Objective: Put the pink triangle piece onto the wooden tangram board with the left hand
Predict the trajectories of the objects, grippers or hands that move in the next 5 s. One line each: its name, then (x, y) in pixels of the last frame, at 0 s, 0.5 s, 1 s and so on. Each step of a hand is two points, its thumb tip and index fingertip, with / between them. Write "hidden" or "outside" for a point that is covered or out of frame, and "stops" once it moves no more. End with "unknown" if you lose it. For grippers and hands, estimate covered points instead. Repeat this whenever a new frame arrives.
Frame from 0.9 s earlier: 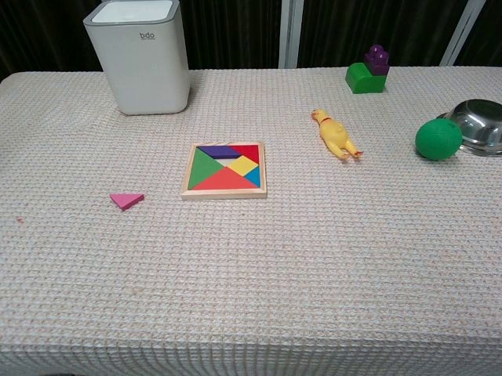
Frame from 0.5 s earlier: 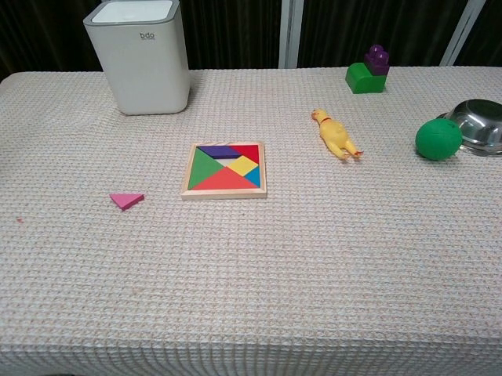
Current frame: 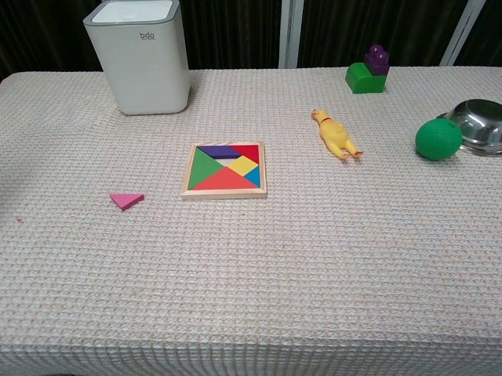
pink triangle piece: (126, 201) (126, 201) (126, 201) (126, 201) (126, 201) (126, 201) (126, 201) (126, 200) (126, 193) (144, 166) (184, 148)
left hand: outside (0, 184)/(35, 92) (61, 198)/(92, 123) (105, 210)/(129, 152) (117, 211)/(133, 169) (120, 214)/(132, 182) (123, 213)/(130, 188) (125, 212)/(128, 192) (125, 205)/(128, 186) (143, 178)/(146, 160) (183, 159)/(185, 141)

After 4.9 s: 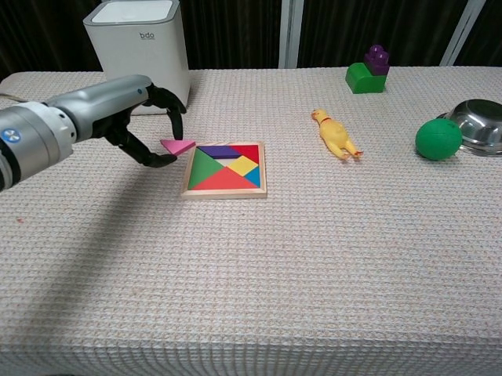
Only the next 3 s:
pink triangle piece: (177, 146) (209, 153) (223, 158) stops
left hand: (177, 157)/(179, 139) (209, 163)/(210, 146) (225, 168)/(223, 153) (227, 167)/(224, 152) (229, 166)/(232, 145) (216, 152)/(223, 126) outside

